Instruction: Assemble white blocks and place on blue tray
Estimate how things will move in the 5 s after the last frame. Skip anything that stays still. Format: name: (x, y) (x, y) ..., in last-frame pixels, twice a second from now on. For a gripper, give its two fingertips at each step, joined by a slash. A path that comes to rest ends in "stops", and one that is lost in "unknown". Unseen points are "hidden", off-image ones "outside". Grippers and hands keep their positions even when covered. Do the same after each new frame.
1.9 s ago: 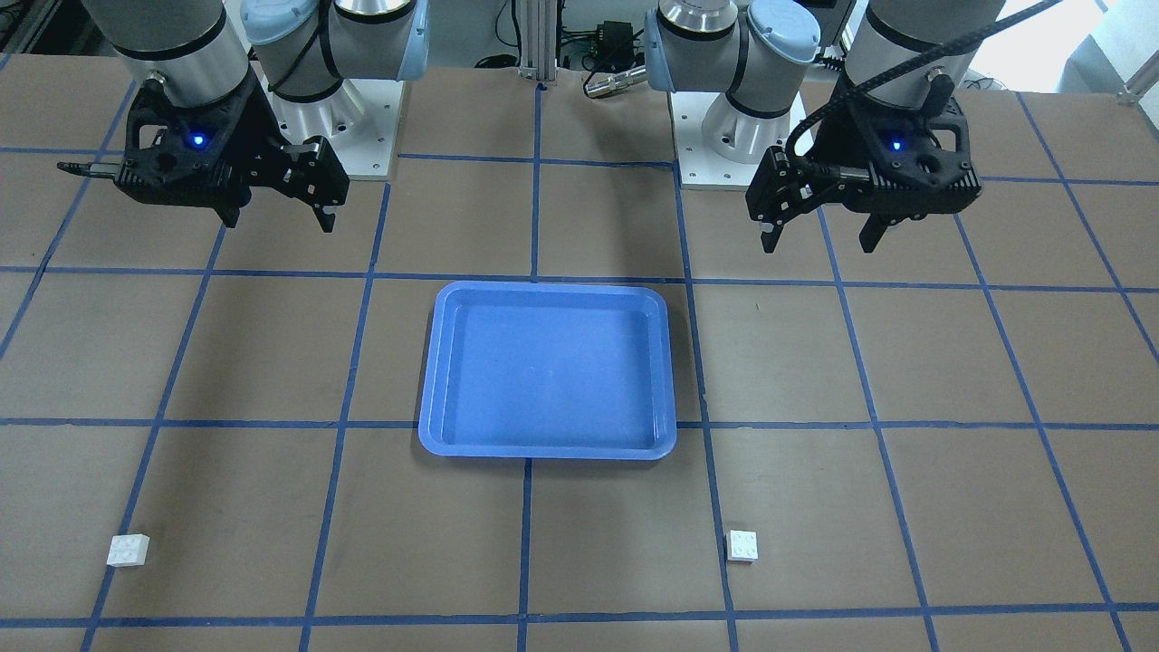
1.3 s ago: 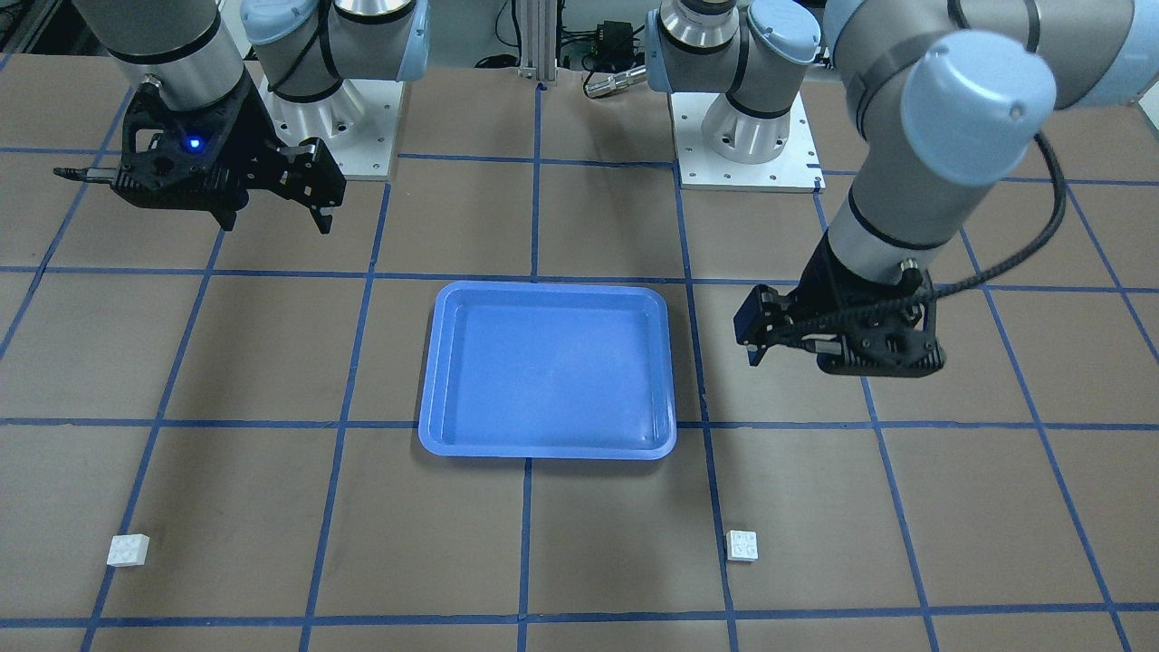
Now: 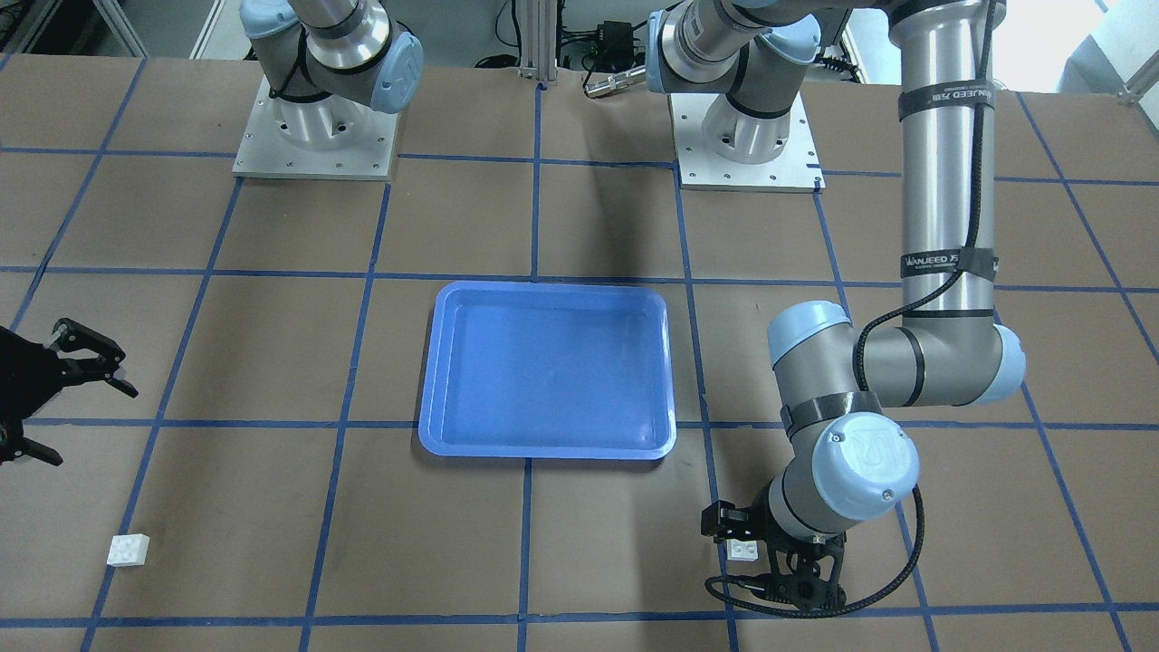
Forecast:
small white block: (741, 545) (743, 547) (744, 549) hidden hidden hidden hidden hidden hidden hidden (558, 369)
small white block: (127, 551) (127, 551) (127, 551) (127, 551) (127, 551) (127, 551) (127, 551) (127, 551) (126, 542) (126, 528) (154, 497)
robot's left gripper: (788, 542)/(719, 533) (770, 546)/(720, 540) (759, 545)/(733, 542) (721, 497)/(693, 494) (616, 422)/(590, 420) (572, 393)/(548, 392) (564, 372)/(540, 371) (566, 369)/(540, 369) (585, 366)/(523, 366) (620, 367)/(556, 369) (649, 364)/(587, 364)
robot's right gripper: (131, 396)/(60, 457) (112, 454)/(50, 524) (87, 484)/(37, 559) (101, 501)/(68, 575) (117, 504)/(89, 577) (132, 510)/(108, 582) (132, 516)/(109, 587) (131, 517)/(110, 587) (133, 523)/(116, 579) (130, 530)/(122, 559) (144, 488)/(135, 519)

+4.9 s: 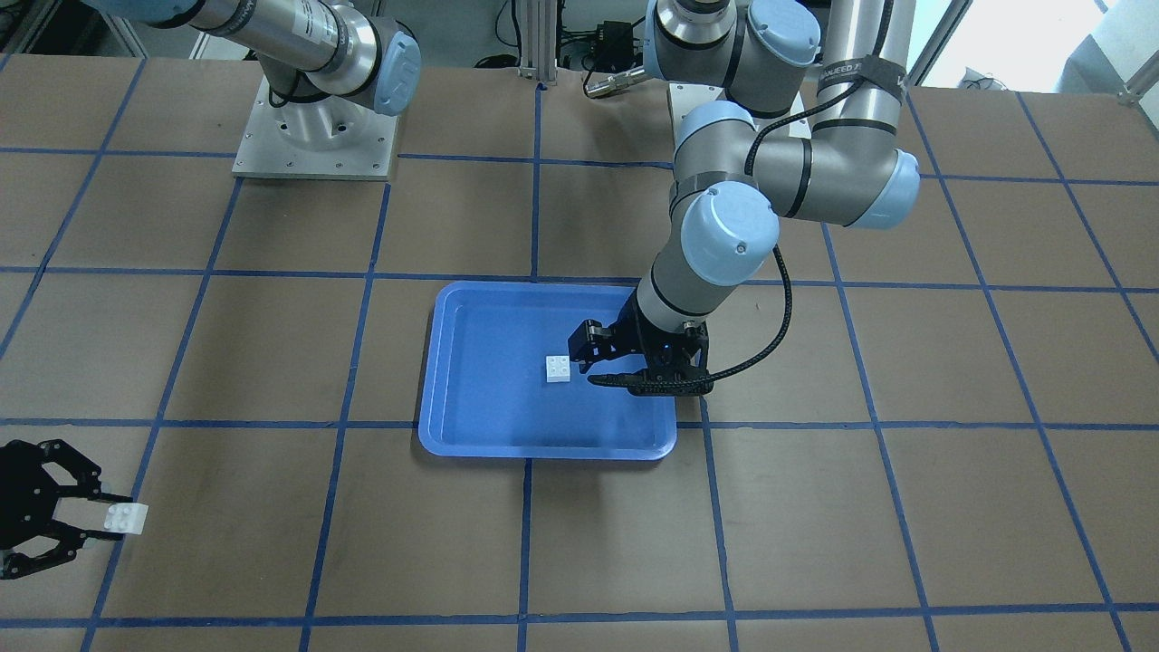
small white block: (125, 518) (228, 445) (331, 371) (393, 366) (455, 361) (498, 360) (516, 365) (522, 369) (525, 371) (530, 368) (535, 365)
robot's left gripper: (647, 366)/(584, 366) (647, 369)/(588, 364) (619, 374)/(598, 372) (591, 369)/(587, 368) (589, 368)/(585, 367) (587, 370)/(583, 369) stops
robot's right gripper: (131, 505)/(122, 535) (211, 438)/(204, 470) (328, 364)/(323, 391) (427, 338)/(422, 361) (471, 339)/(468, 360) (504, 353)/(502, 375) (518, 356)/(517, 378) (522, 362)/(521, 384) (523, 362)/(523, 384) (529, 357)/(528, 379) (532, 354)/(531, 375)

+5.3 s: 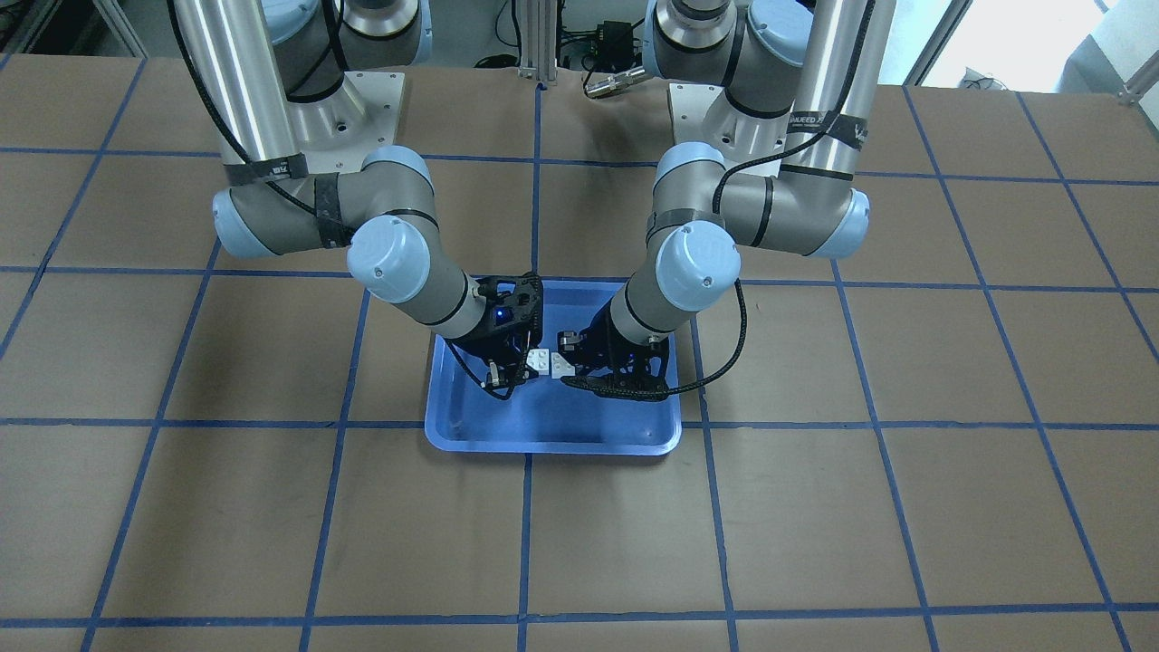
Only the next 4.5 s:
robot's left gripper: (579, 369)/(579, 369) (579, 369)/(579, 369) (579, 369)/(578, 369) (577, 369)/(577, 369) (574, 368)/(574, 368) (575, 374)/(574, 374) (623, 387)/(623, 387) (715, 326)/(715, 326) (764, 255)/(761, 255) (809, 259)/(783, 257)
robot's right gripper: (535, 352)/(534, 374) (535, 349)/(535, 376) (535, 343)/(532, 382) (533, 334)/(520, 392) (519, 331)/(492, 388) (464, 323)/(412, 374) (342, 287)/(262, 321) (293, 278)/(205, 278) (303, 262)/(213, 253) (304, 255)/(213, 246)

